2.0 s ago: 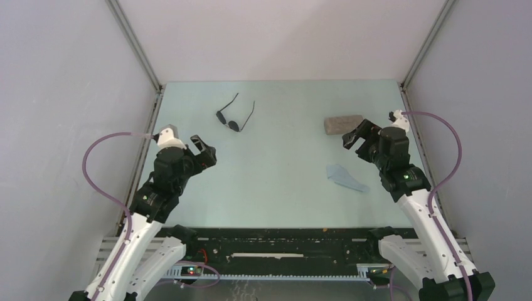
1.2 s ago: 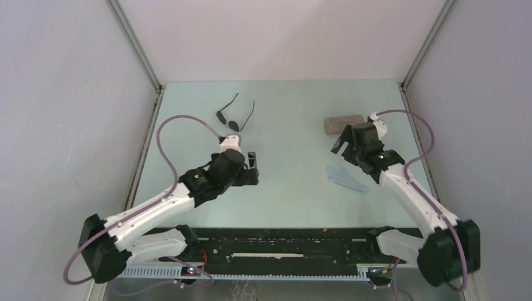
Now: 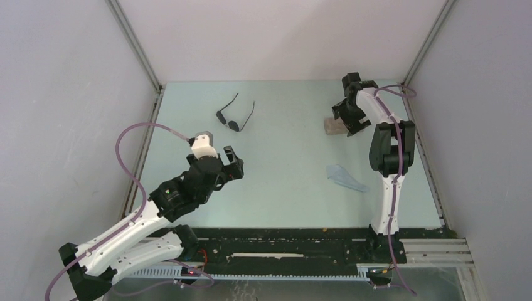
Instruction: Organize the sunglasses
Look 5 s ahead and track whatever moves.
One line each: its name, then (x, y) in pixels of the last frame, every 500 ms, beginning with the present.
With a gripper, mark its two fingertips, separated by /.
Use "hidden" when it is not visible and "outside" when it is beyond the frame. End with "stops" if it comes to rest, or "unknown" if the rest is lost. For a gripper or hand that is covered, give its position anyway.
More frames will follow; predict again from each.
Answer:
brown glasses case with green lining: (343, 125) (343, 124) (342, 124) (349, 126) (352, 124) (340, 129) (336, 135) (336, 135) (341, 137) stops
robot's left gripper: (217, 165)/(241, 160) (217, 165)/(241, 161) (218, 168)/(242, 163) (221, 169)/(245, 166) (224, 170)/(248, 167) (229, 171)/(252, 169) (233, 171)/(256, 169) stops
robot's right gripper: (339, 120)/(350, 136) (339, 117)/(348, 134) (339, 115)/(347, 132) (352, 119)/(356, 137) (348, 116)/(357, 133) (330, 128)/(348, 137) (330, 126)/(349, 135) (326, 125)/(344, 135) (331, 132)/(350, 141) (333, 138)/(350, 149) (343, 139)/(349, 143)

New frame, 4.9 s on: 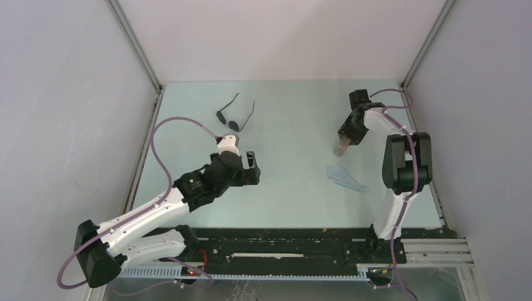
brown glasses case with green lining: (346, 138) (323, 141) (280, 153) (288, 156) (288, 156) (289, 154) (295, 134) (280, 131) (272, 135) stops
robot's left gripper: (235, 171)/(259, 170) (228, 170)/(252, 169) (214, 169)/(239, 166) (216, 166)/(241, 163) (216, 166)/(241, 162) (218, 166)/(242, 162) (240, 148)/(255, 140) (259, 143)/(267, 132) (263, 142)/(267, 129) (264, 141)/(267, 128) (267, 139)/(269, 125)
robot's right gripper: (342, 139)/(350, 144) (310, 142)/(317, 145) (281, 155)/(288, 158) (286, 157)/(304, 158) (282, 166)/(301, 164) (285, 165)/(300, 164) (290, 141)/(295, 150) (283, 135)/(280, 147) (276, 139)/(273, 151) stops

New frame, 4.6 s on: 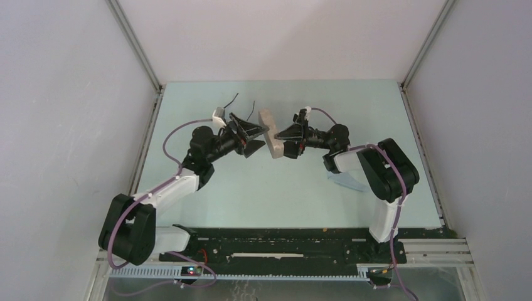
brown glasses case with green lining: (271, 133) (270, 133) (269, 134) (268, 132) (266, 127) (265, 133) (264, 134) (266, 132) (269, 135) (271, 143) (276, 153)
robot's left gripper: (265, 141)/(268, 128) (267, 139)/(269, 125) (268, 136)/(269, 123) (267, 133)/(267, 123) (265, 128)/(264, 119) (263, 136)/(262, 127) (260, 138)/(260, 131) (261, 137)/(261, 133) (262, 139)/(262, 134) (262, 147)/(266, 141) (265, 149)/(274, 146)
robot's right gripper: (275, 137)/(272, 149) (274, 137)/(271, 149) (273, 138)/(270, 150) (273, 136)/(270, 149) (273, 130)/(268, 143) (274, 134)/(270, 148) (275, 133)/(271, 147) (279, 128)/(273, 142) (279, 128)/(273, 146) (300, 132)/(299, 152) (333, 144)/(341, 161)

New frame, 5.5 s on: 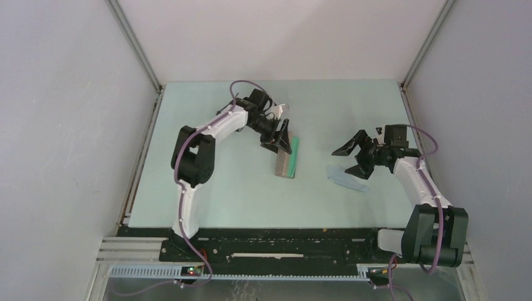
brown glasses case with green lining: (287, 155) (288, 155) (288, 155) (288, 156) (288, 156) (288, 156) (287, 156) (297, 150) (326, 138) (328, 130) (325, 131)
robot's left gripper: (281, 153)/(291, 153) (282, 153)/(292, 152) (282, 153)/(293, 152) (279, 152)/(292, 152) (271, 143)/(285, 143) (251, 133)/(268, 134) (236, 138)/(254, 137) (234, 141)/(252, 140) (233, 145)/(251, 144) stops
robot's right gripper: (333, 154)/(345, 170) (324, 157)/(340, 169) (323, 160)/(340, 172) (319, 160)/(337, 171) (313, 157)/(332, 167) (299, 155)/(314, 161) (296, 159)/(304, 162) (308, 159)/(308, 159) (334, 153)/(334, 153) (330, 143)/(330, 144) (327, 142)/(328, 145)

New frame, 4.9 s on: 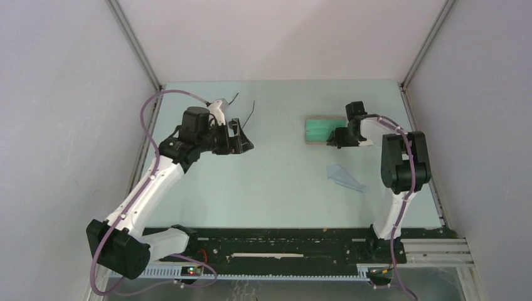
light blue cleaning cloth: (345, 178) (345, 178) (345, 178) (345, 178) (344, 179) (320, 176) (271, 188) (266, 190) stops
robot's left gripper: (235, 146)/(252, 145) (236, 146)/(253, 146) (234, 145)/(251, 144) (237, 150)/(253, 147) (237, 153)/(253, 150) (234, 153)/(250, 149) (222, 154)/(238, 148) (241, 180)/(254, 174) (215, 171)/(227, 162) stops
robot's right gripper: (329, 143)/(329, 145) (326, 138)/(327, 144) (329, 136)/(335, 142) (330, 173)/(337, 176) (334, 178)/(334, 179) (307, 175)/(307, 175) (282, 175)/(288, 175) (279, 184)/(284, 184) (259, 192)/(265, 190) (259, 189)/(265, 187) (259, 190)/(261, 189)

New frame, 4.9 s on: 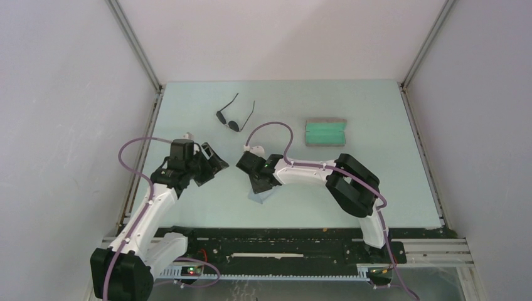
light blue cleaning cloth: (264, 190) (270, 192) (273, 193) (272, 195) (272, 195) (272, 196) (272, 195) (276, 190) (278, 172) (279, 170) (287, 179)
robot's left gripper: (214, 175)/(227, 165) (214, 176)/(227, 166) (225, 186)/(239, 177) (236, 194)/(251, 186) (242, 198)/(257, 191) (258, 195)/(269, 189) (269, 192)/(269, 192) (269, 189)/(269, 189) (266, 169)/(266, 169) (264, 156)/(267, 155) (253, 160)/(267, 155)
robot's right gripper: (258, 190)/(261, 189) (263, 190)/(263, 190) (275, 195)/(275, 195) (276, 195)/(276, 195) (276, 196)/(276, 196) (277, 196)/(277, 196) (276, 195)/(276, 195) (287, 187)/(287, 187) (295, 177)/(295, 177) (296, 171)/(296, 171) (305, 177)/(309, 177)

